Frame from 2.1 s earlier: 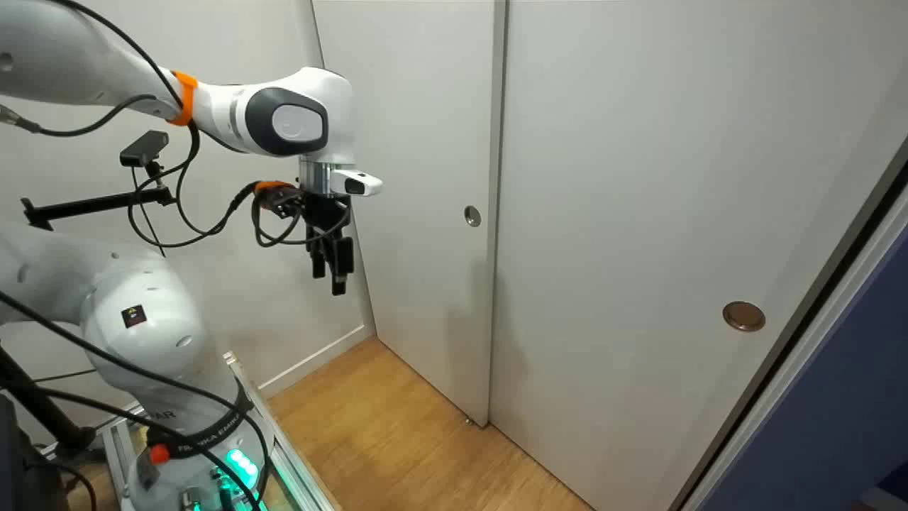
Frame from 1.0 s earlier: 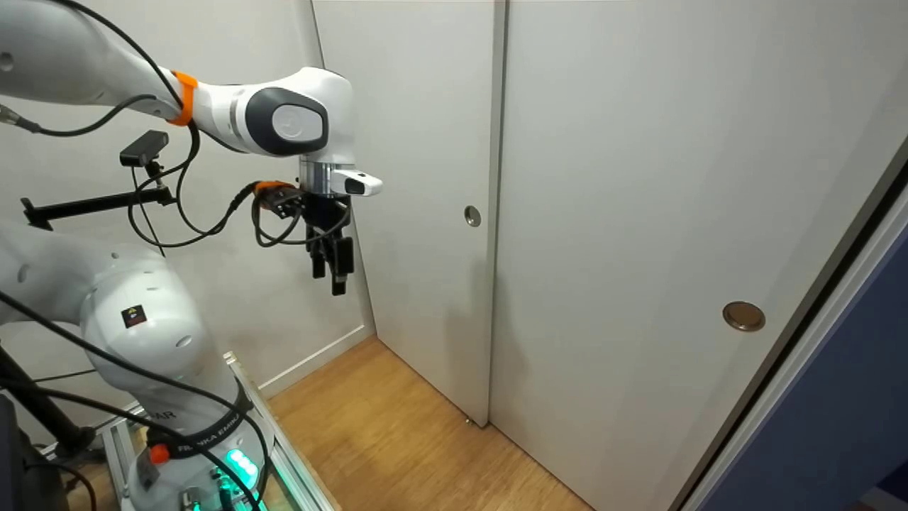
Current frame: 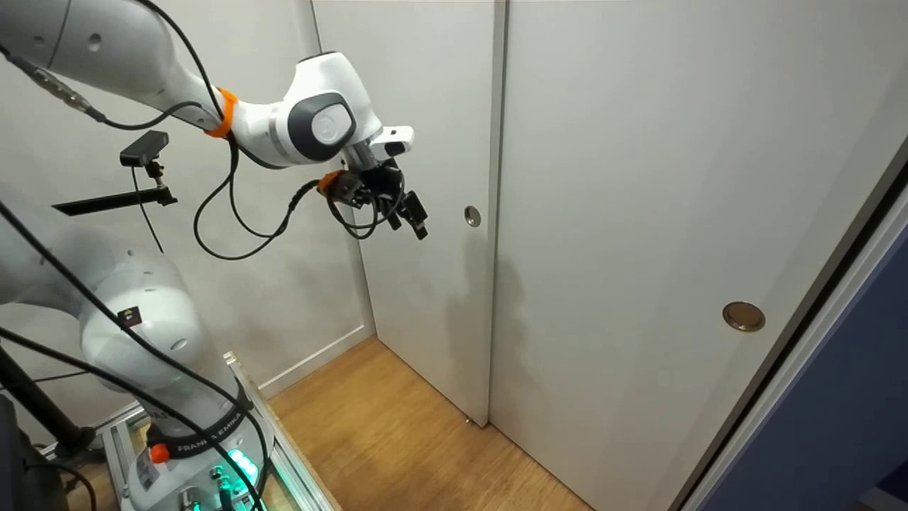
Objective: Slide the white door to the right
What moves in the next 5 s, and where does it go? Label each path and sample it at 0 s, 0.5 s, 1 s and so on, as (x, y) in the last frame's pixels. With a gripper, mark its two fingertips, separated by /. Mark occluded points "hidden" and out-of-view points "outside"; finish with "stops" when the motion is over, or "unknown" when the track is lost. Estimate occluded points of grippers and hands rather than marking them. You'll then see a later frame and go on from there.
gripper: (423, 236)/(400, 228) (454, 234)/(432, 225) (459, 235)/(436, 225) (473, 235)/(451, 222) (491, 229)/(468, 216) (489, 236)/(467, 223) (493, 233)/(473, 219) (493, 234)/(474, 221) (495, 234)/(477, 223) (498, 235)/(480, 224) (502, 238)/(486, 226)

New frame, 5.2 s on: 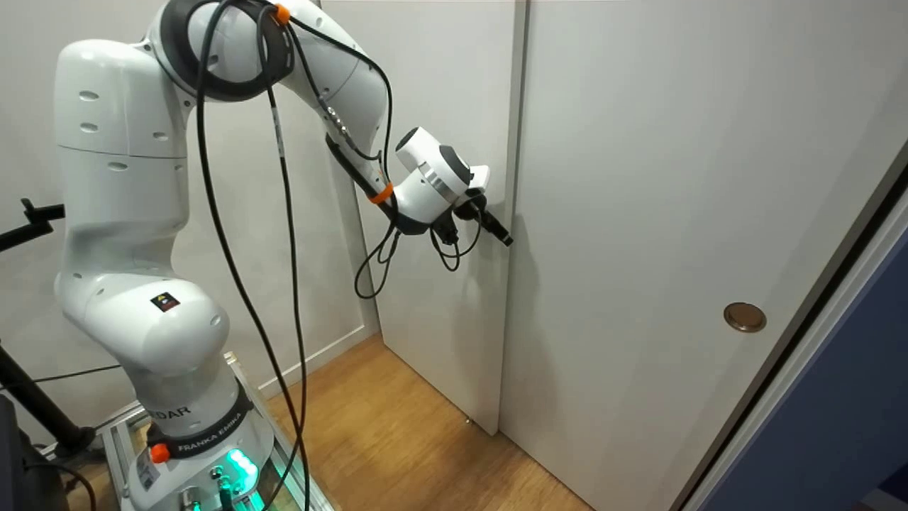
white sliding door: (436, 187) (451, 190) (466, 193) (480, 196) (480, 196) (480, 196) (480, 196) (481, 196) (491, 197) (512, 201) (526, 202)
gripper: (510, 242)/(494, 229) (542, 259)/(527, 241) (600, 287)/(586, 264) (585, 297)/(567, 276) (558, 271)/(537, 254) (559, 258)/(537, 241) (560, 267)/(537, 251) (567, 269)/(545, 253) (574, 275)/(554, 255) (602, 294)/(584, 269) (636, 314)/(619, 284)

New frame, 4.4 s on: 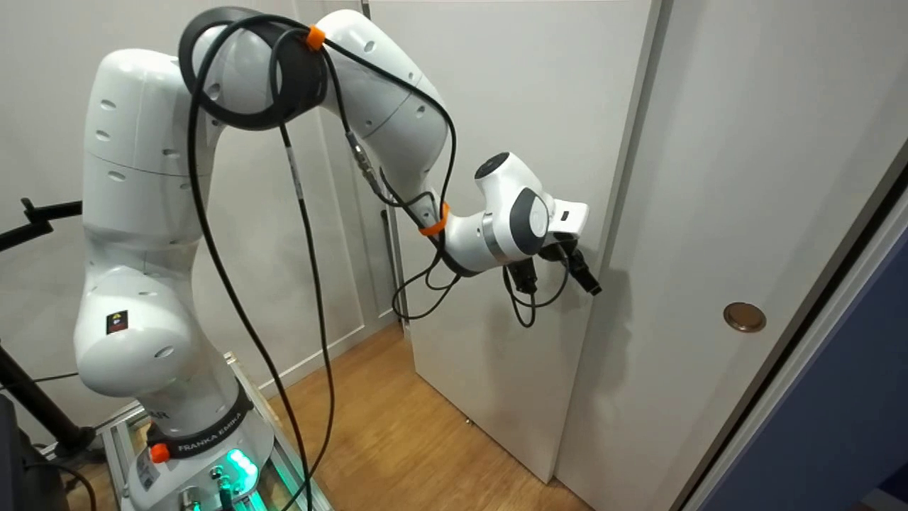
white sliding door: (509, 200) (523, 202) (536, 204) (549, 206) stops
gripper: (595, 290)/(577, 266) (629, 310)/(613, 281) (692, 350)/(676, 312) (684, 353)/(667, 318) (609, 322)/(590, 297) (521, 305)/(501, 287) (454, 274)/(431, 267) (427, 235)/(406, 232) (428, 235)/(410, 230) (406, 207)/(392, 201) (411, 188)/(399, 182)

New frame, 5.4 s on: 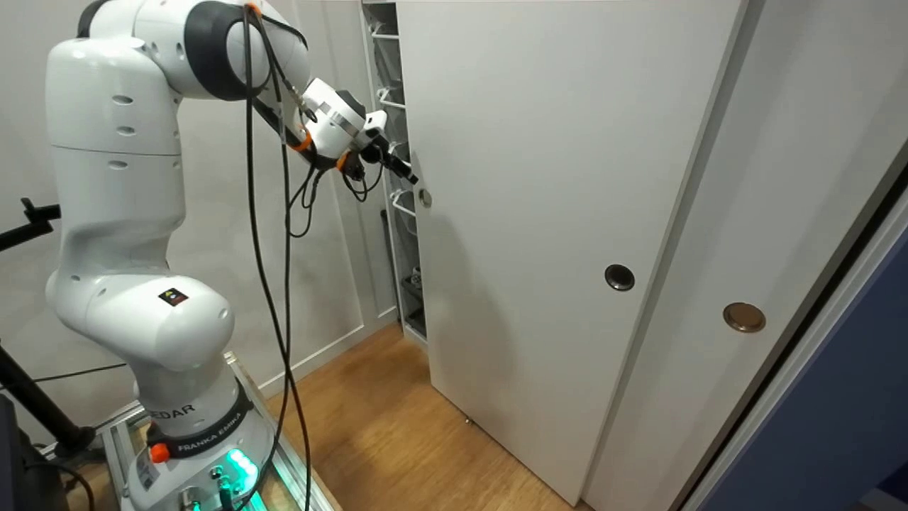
white sliding door: (549, 206) (550, 206) (550, 206) (551, 206) (564, 208) (593, 212) (638, 221) (644, 223) (645, 223) (648, 224) (661, 229)
gripper: (416, 181)/(404, 174) (418, 178)/(407, 171) (424, 183)/(414, 174) (427, 185)/(419, 175) (430, 186)/(421, 176) (446, 194)/(437, 182) (469, 204)/(459, 191) (468, 204)/(452, 194) (472, 208)/(455, 200) stops

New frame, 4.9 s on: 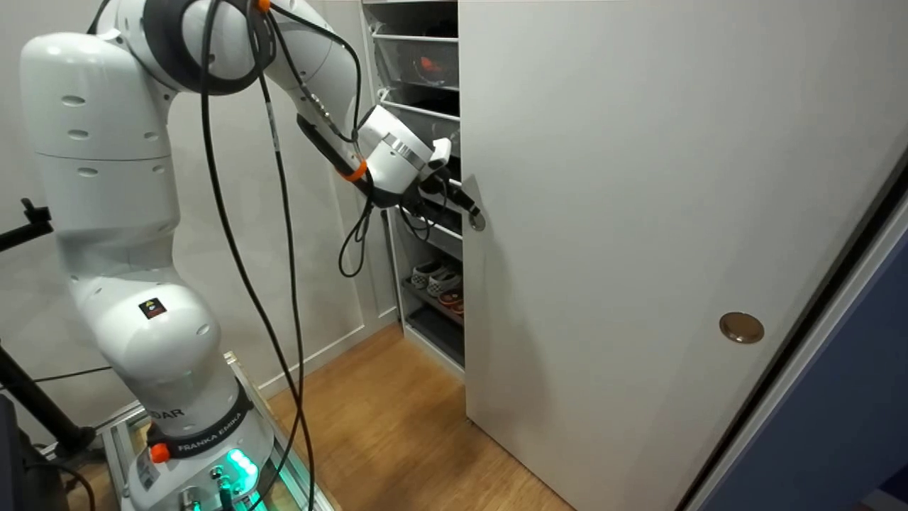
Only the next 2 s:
gripper: (477, 212)/(461, 202) (477, 215)/(461, 205) (433, 232)/(415, 221) (389, 219)/(372, 209) (355, 169)/(344, 162)

